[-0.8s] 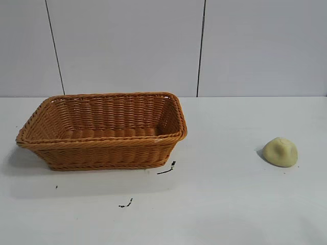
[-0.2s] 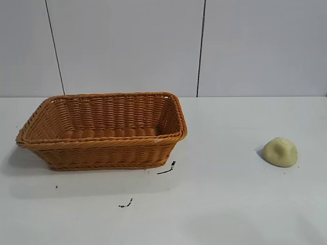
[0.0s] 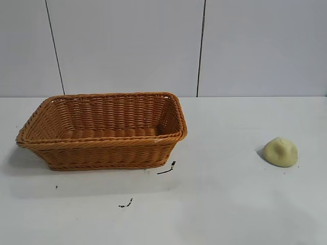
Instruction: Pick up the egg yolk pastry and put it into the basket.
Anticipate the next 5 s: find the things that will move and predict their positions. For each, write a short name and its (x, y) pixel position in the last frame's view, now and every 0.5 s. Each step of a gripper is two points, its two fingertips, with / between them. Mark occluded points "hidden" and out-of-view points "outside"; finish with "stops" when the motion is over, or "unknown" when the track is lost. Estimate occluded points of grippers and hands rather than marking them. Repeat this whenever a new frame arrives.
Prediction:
pale yellow egg yolk pastry: (280, 152) (280, 152) (280, 152) (280, 152) (279, 152) (279, 109) (261, 58) (189, 47) (125, 95) (117, 125) (115, 133)
black robot gripper: outside outside (269, 103)/(322, 101) (257, 136)/(305, 133) (259, 155)/(293, 149) (267, 115)/(290, 106) (253, 64)/(272, 52) (181, 52)/(199, 38) (119, 101)/(133, 89) (105, 125)/(136, 108) (114, 92)/(154, 79)

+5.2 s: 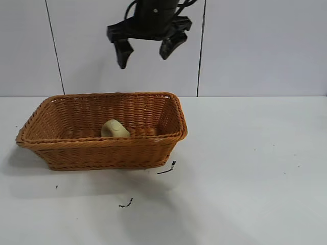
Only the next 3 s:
black robot gripper: (123, 69)/(164, 59) (214, 66)/(255, 61) (247, 53)/(290, 50) (284, 36)/(326, 35) outside outside outside

